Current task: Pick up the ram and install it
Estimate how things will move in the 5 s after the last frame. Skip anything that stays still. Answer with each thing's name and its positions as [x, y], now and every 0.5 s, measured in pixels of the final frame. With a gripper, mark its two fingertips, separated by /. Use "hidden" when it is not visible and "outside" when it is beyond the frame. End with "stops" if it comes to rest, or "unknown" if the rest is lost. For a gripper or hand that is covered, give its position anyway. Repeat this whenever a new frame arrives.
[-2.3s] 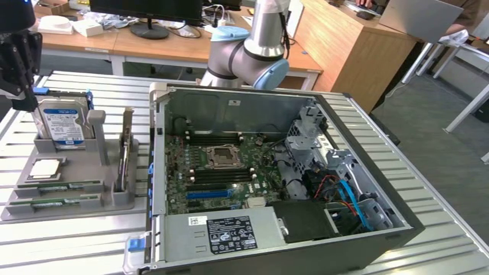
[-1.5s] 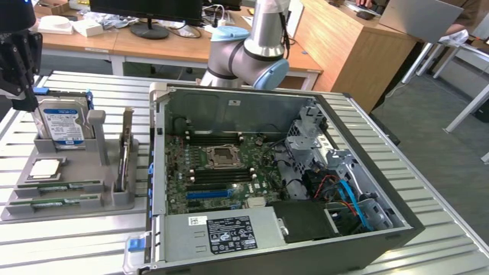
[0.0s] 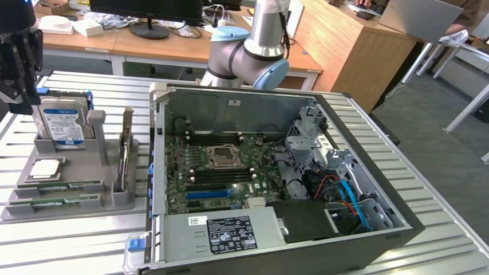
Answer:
robot gripper: [21, 115]/[33, 103] [21, 116]/[33, 104] [21, 117]/[34, 105] [22, 118]/[34, 106] [22, 119]/[34, 107] [23, 120]/[35, 108] [23, 121]/[36, 110] [24, 122]/[36, 111] [25, 124]/[37, 112] [26, 126]/[37, 114] [27, 128]/[38, 116]

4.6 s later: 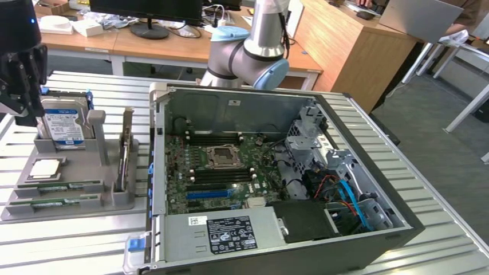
robot gripper: [26, 126]/[37, 115] [27, 129]/[38, 117] [28, 131]/[39, 119] [30, 134]/[40, 122] [30, 136]/[41, 124] [31, 137]/[42, 125] [32, 139]/[42, 127] [33, 140]/[43, 129] [34, 142]/[44, 131] [35, 144]/[45, 132] [35, 146]/[45, 134]

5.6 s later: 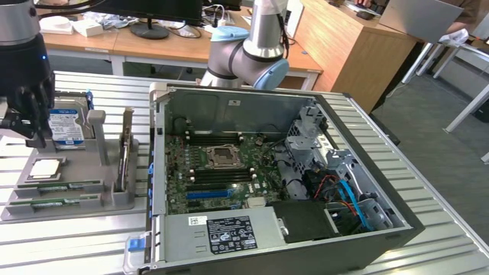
robot gripper: [36, 147]/[46, 136] [37, 149]/[46, 137] [37, 151]/[47, 139] [38, 153]/[47, 140] [39, 154]/[48, 141] [39, 154]/[48, 142] [39, 154]/[48, 142] [39, 155]/[48, 143] stops

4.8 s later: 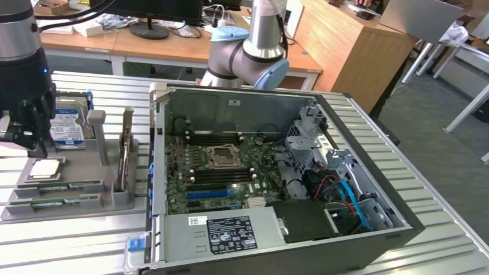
robot gripper: [37, 158]/[47, 146] [37, 159]/[47, 146] [38, 159]/[47, 147] [38, 160]/[47, 148] [39, 161]/[48, 149] [40, 163]/[49, 150] [40, 164]/[49, 152] [41, 165]/[50, 153] [42, 167]/[51, 155] stops

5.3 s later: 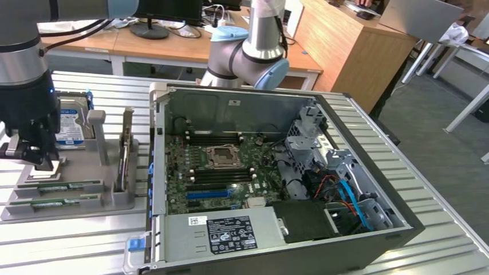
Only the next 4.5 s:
robot gripper: [44, 171]/[53, 159] [45, 173]/[53, 161] [45, 174]/[54, 162] [46, 175]/[54, 163] [46, 175]/[54, 163] [46, 176]/[54, 164] [45, 178]/[53, 166] [44, 180]/[52, 167] stops

